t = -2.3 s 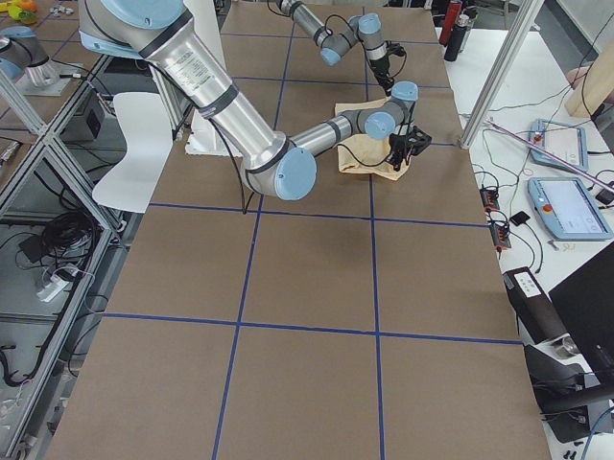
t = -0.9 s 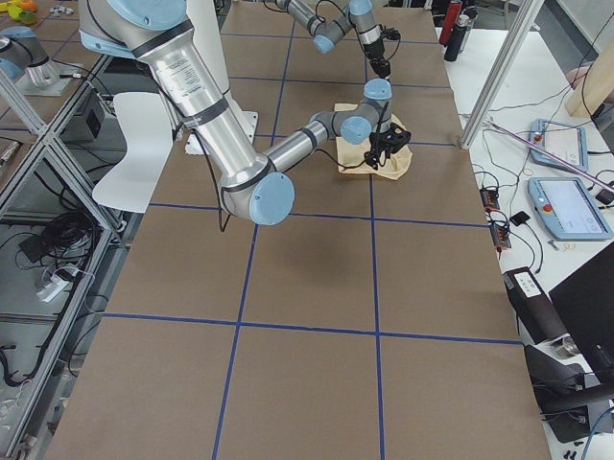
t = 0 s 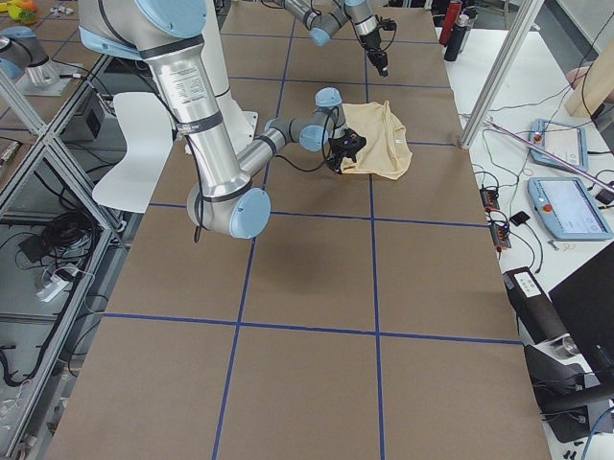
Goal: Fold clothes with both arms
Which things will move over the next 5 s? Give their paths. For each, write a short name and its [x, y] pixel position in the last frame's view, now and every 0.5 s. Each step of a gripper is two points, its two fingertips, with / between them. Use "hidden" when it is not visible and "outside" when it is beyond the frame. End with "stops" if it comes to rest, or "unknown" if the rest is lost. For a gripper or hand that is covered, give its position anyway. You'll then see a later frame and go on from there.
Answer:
pale yellow shirt: [372, 140] [372, 140] [372, 140] [372, 140] [372, 140] [372, 140] [372, 139] [358, 143] [343, 148] [331, 151] [331, 151]
robot's left gripper: [383, 76]/[386, 77] [383, 74]/[387, 75] [384, 72]/[387, 73] [385, 71]/[388, 72] [386, 70]/[389, 71] [385, 70]/[389, 71] [385, 69]/[388, 70] [383, 68]/[387, 69] [376, 68]/[379, 69] [357, 83]/[361, 84] [333, 101]/[336, 104]
robot's right gripper: [354, 162]/[341, 174] [342, 163]/[330, 174] [341, 164]/[330, 174] [343, 164]/[334, 172] [346, 163]/[337, 170] [344, 165]/[343, 166] [339, 159]/[339, 159] [297, 156]/[296, 157] [262, 157]/[259, 158] [279, 140]/[261, 151] [324, 136]/[306, 149]

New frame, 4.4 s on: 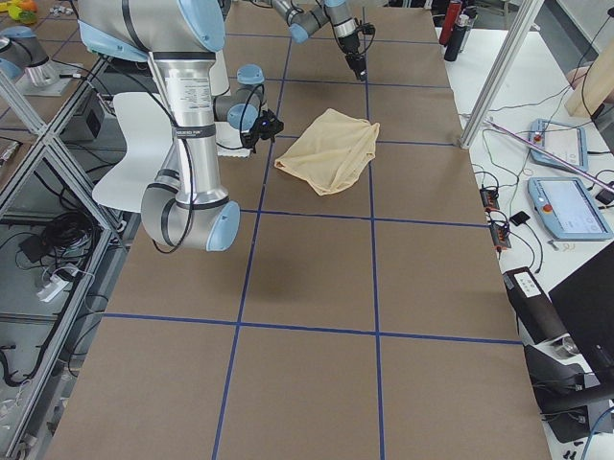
pale yellow shirt: [331, 151] [331, 151] [331, 151] [331, 151] [331, 151] [336, 146] [343, 138] [349, 133] [355, 132] [361, 130] [361, 130]
robot's left gripper: [361, 80]/[364, 81] [335, 99]/[339, 102] [328, 107]/[331, 111] [328, 109]/[331, 112] [327, 112]/[328, 114] [330, 111]/[330, 111] [357, 98]/[357, 98] [391, 101]/[391, 101] [401, 99]/[402, 102] [390, 84]/[391, 87] [385, 79]/[387, 82]
robot's right gripper: [272, 143]/[256, 152] [320, 135]/[302, 149] [332, 138]/[314, 152] [333, 140]/[314, 154] [333, 141]/[315, 154] [333, 141]/[315, 155] [335, 141]/[316, 155] [340, 142]/[321, 155] [348, 136]/[330, 150] [347, 131]/[330, 145] [331, 136]/[316, 150]

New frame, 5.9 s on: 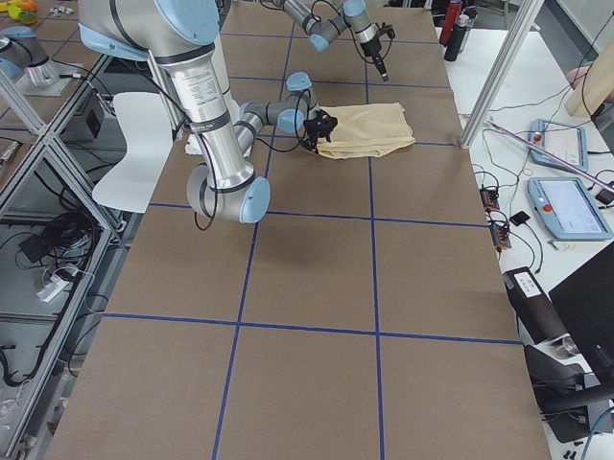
pale yellow shirt: [361, 130] [361, 130] [361, 130] [360, 130] [360, 130] [357, 131] [347, 135] [345, 136] stops
robot's left gripper: [385, 78]/[387, 81] [385, 78]/[387, 81] [385, 78]/[387, 81] [385, 77]/[387, 80] [385, 77]/[386, 79] [373, 76]/[376, 78] [339, 91]/[344, 90] [306, 107]/[312, 108] [295, 114]/[301, 114] [292, 116]/[296, 117] [295, 116]/[295, 116]
robot's right gripper: [329, 142]/[318, 153] [328, 141]/[317, 152] [328, 143]/[317, 153] [327, 145]/[320, 152] [324, 147]/[323, 147] [319, 145]/[319, 145] [305, 141]/[304, 141] [301, 145]/[301, 145] stops

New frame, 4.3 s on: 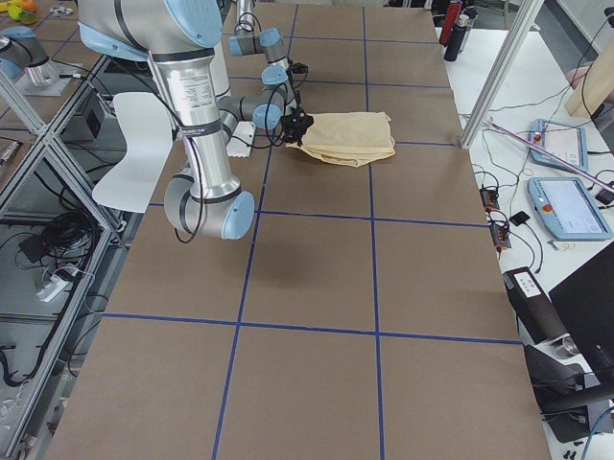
robot's left gripper: [293, 115]/[298, 116] [292, 117]/[295, 117] [295, 113]/[295, 113] [286, 97]/[286, 97] [284, 88]/[284, 88] [315, 89]/[315, 89] [339, 93]/[339, 93] [353, 103]/[353, 103] [371, 102]/[377, 102] [374, 96]/[381, 97] [374, 83]/[377, 84]
robot's right gripper: [301, 145]/[300, 145] [301, 145]/[300, 146] [301, 145]/[300, 145] [289, 138]/[288, 139] [285, 125]/[285, 125] [317, 129]/[317, 129] [336, 138]/[335, 138] [349, 146]/[349, 146] [380, 142]/[372, 145] [387, 130]/[367, 140] [364, 129]/[352, 136]

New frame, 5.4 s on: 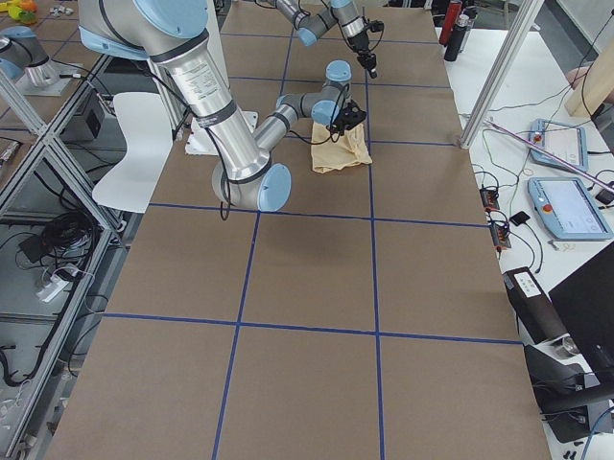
robot's left gripper: [374, 78]/[375, 78] [375, 77]/[376, 77] [374, 77]/[376, 77] [370, 70]/[370, 71] [366, 43]/[366, 44] [364, 15]/[361, 19] outside/[355, 2] outside/[350, 0] outside outside outside
robot's right gripper: [342, 134]/[342, 134] [358, 141]/[358, 141] [385, 148]/[385, 148] [393, 171]/[393, 171] [391, 209]/[391, 210] [378, 247]/[377, 265] [362, 266]/[367, 297] [357, 266]/[360, 297] [353, 263]/[355, 295] [349, 262]/[351, 294] [349, 259]/[352, 291]

